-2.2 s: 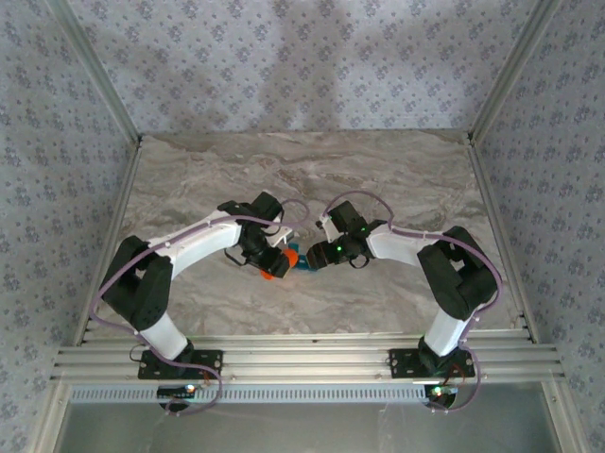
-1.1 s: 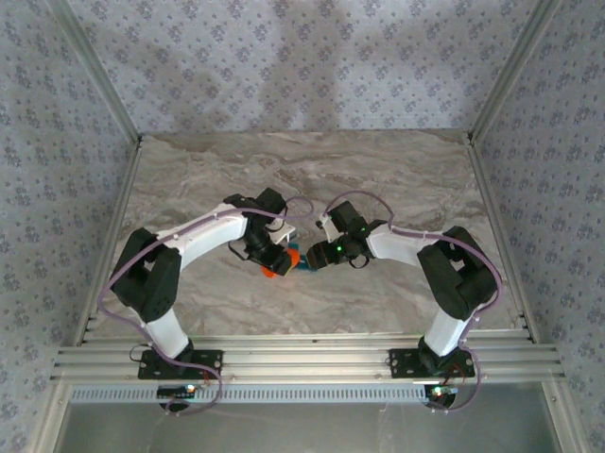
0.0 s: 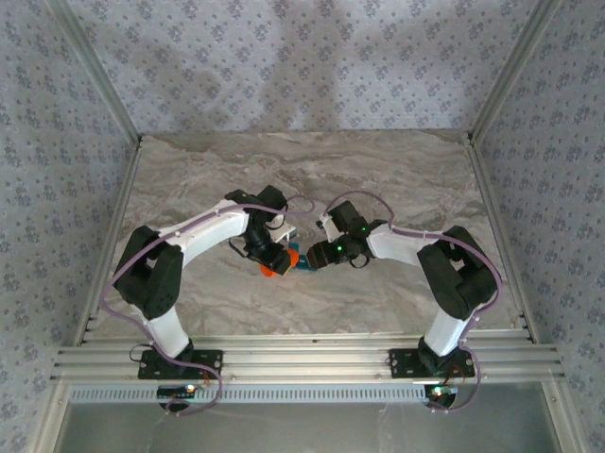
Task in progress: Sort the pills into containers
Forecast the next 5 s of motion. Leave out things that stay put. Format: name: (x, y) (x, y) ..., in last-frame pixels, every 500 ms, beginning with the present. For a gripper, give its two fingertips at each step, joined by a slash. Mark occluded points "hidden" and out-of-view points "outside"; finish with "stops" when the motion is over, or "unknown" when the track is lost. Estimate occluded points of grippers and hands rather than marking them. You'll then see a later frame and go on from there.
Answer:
orange pill bottle: (279, 262) (281, 264) (283, 264) (285, 263) (286, 259) (288, 249) (296, 224) (308, 186) (308, 169) (301, 170) (301, 171)
robot's left gripper: (269, 266)/(282, 272) (270, 267)/(283, 273) (273, 269)/(285, 275) (273, 270)/(286, 276) (271, 270)/(284, 277) (276, 259)/(288, 269) (284, 230)/(295, 242) (303, 180)/(315, 193) (300, 167)/(312, 178) (297, 171)/(307, 182) (297, 172)/(307, 183)
robot's right gripper: (312, 261)/(330, 255) (312, 261)/(330, 255) (312, 261)/(330, 255) (312, 261)/(330, 255) (312, 261)/(330, 255) (319, 254)/(338, 250) (355, 215)/(375, 219) (363, 207)/(384, 211) (353, 211)/(376, 212) (347, 225)/(369, 223) (351, 229)/(368, 226)

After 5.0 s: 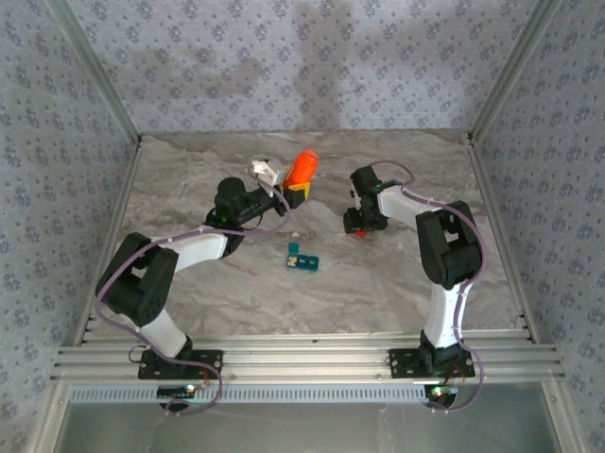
orange pill bottle: (301, 171) (301, 175) (305, 182) (311, 193) (318, 203) (319, 206) stops
orange bottle cap: (359, 228) (360, 228) (361, 207) (361, 187) (358, 181) (344, 188) (336, 194) (332, 196) stops
robot's left gripper: (297, 172)/(307, 183) (298, 175)/(308, 186) (302, 182)/(311, 193) (309, 195)/(316, 207) (317, 203)/(322, 215) (318, 205)/(323, 218) (318, 206)/(322, 218) (318, 207)/(321, 220) (315, 208)/(318, 221) stops
robot's right gripper: (351, 229)/(368, 226) (352, 228)/(366, 226) (351, 211)/(365, 212) (357, 183)/(369, 187) (352, 173)/(363, 178) (337, 187)/(347, 189) (330, 194)/(340, 196) (327, 196)/(336, 198) (323, 199)/(332, 201) (320, 197)/(330, 202) (320, 195)/(331, 202)

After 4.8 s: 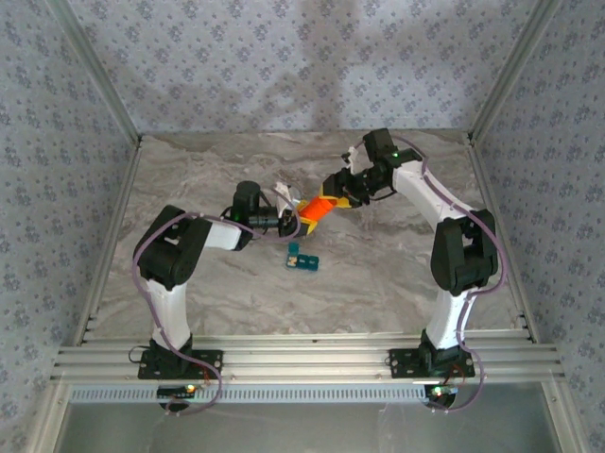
orange pill bottle: (314, 210) (316, 207) (318, 203) (318, 198) stops
orange bottle cap: (329, 197) (331, 195) (332, 192) (332, 187) (331, 181) (330, 182) (329, 183) (325, 182) (327, 182) stops
robot's left gripper: (313, 210)/(316, 222) (313, 208)/(317, 220) (316, 205)/(320, 217) (316, 197)/(320, 210) (317, 196)/(321, 208) (317, 196)/(321, 208) (317, 196)/(320, 209) (313, 196)/(317, 208) (311, 198)/(316, 209) (315, 195)/(320, 207) (316, 196)/(320, 209)
robot's right gripper: (320, 197)/(330, 203) (320, 195)/(332, 202) (317, 189)/(335, 200) (346, 170)/(363, 180) (335, 179)/(352, 180) (325, 179)/(341, 178) (324, 182)/(333, 181) (319, 180)/(329, 183) (318, 179)/(331, 186) (338, 165)/(359, 170) (330, 175)/(347, 175)

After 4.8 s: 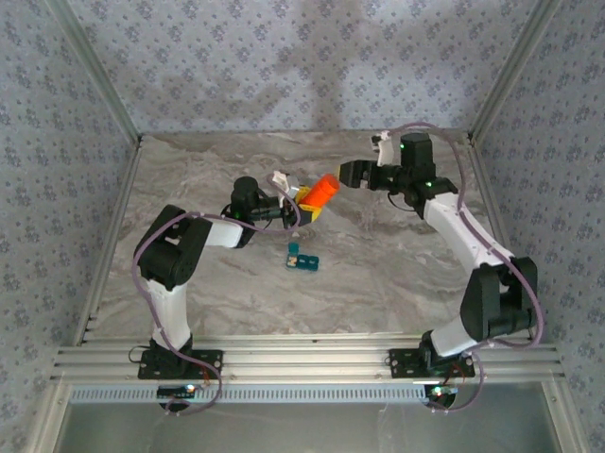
robot's right gripper: (337, 171)/(356, 172) (325, 178)/(340, 177) (322, 183)/(332, 183) (315, 180)/(326, 184) (317, 179)/(330, 186) (326, 171)/(345, 181) (334, 173)/(350, 174) (323, 179)/(337, 179) (321, 180)/(330, 180) (316, 179)/(327, 183) (314, 181)/(332, 189)

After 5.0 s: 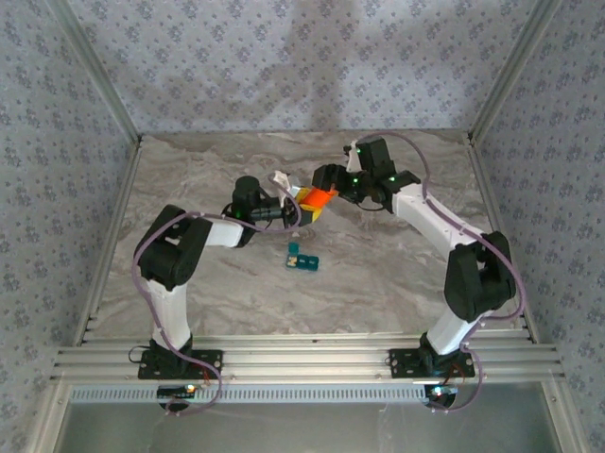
robot's right gripper: (314, 181)/(332, 189) (337, 170)/(355, 174) (326, 179)/(340, 177) (325, 182)/(333, 181) (317, 180)/(327, 181) (315, 175)/(327, 181) (333, 162)/(353, 164) (327, 179)/(341, 176) (322, 181)/(332, 178) (316, 178)/(326, 180) (312, 178)/(328, 183)

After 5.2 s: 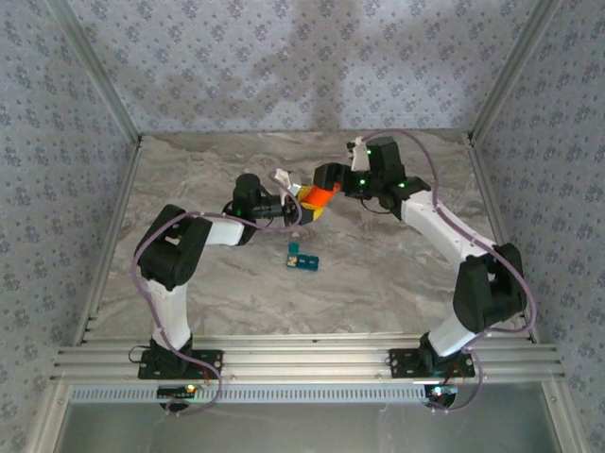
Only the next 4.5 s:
orange pill bottle: (319, 195) (318, 194) (317, 194) (316, 194) (314, 193) (316, 190) (323, 185) (324, 179) (323, 177) (319, 175)
orange bottle cap: (332, 183) (331, 181) (329, 181) (328, 182) (327, 180) (329, 176) (336, 171) (337, 165) (335, 163) (330, 162)
robot's left gripper: (318, 195)/(321, 207) (318, 195)/(322, 206) (318, 195)/(322, 207) (318, 195)/(321, 207) (315, 196)/(318, 207) (316, 192)/(320, 204) (323, 185)/(327, 198) (324, 180)/(328, 193) (324, 176)/(328, 189) (321, 173)/(326, 186)
robot's right gripper: (313, 177)/(334, 183) (335, 171)/(352, 168) (323, 181)/(336, 176) (322, 181)/(331, 179) (318, 179)/(329, 181) (317, 174)/(334, 179) (343, 160)/(364, 165) (341, 150)/(360, 148) (328, 153)/(345, 147) (322, 155)/(339, 148)

